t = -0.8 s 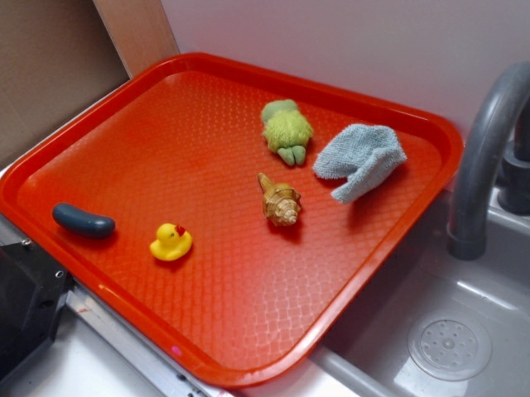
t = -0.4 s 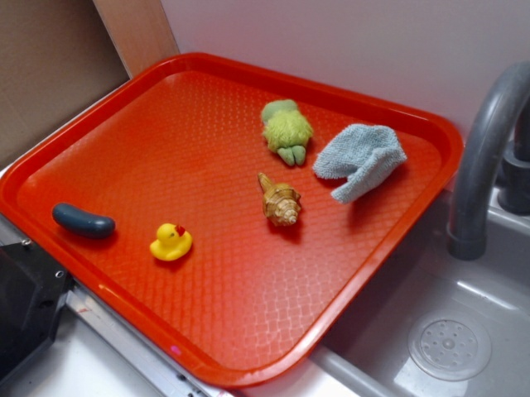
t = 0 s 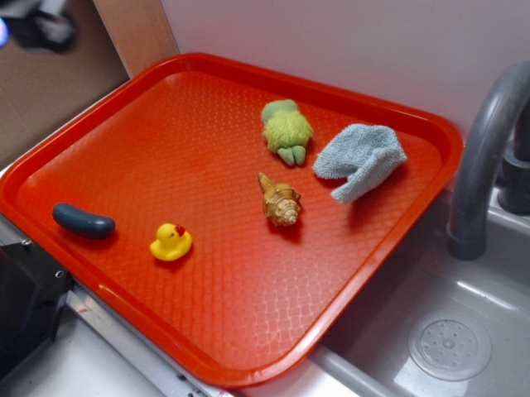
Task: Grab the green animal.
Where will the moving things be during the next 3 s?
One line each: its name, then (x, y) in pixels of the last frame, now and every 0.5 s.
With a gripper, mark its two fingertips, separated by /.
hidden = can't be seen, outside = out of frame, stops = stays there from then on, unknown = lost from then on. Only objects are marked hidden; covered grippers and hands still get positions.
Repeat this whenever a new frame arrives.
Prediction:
green plush animal: (287, 131) (287, 131) (287, 131) (288, 130) (289, 131) (274, 119) (265, 112)
robot's right gripper: (6, 36)/(62, 39) (159, 85)/(228, 70) (236, 98)/(300, 80) (265, 111)/(323, 96) (268, 129)/(322, 120) (270, 130)/(319, 123) (231, 68)/(279, 70)

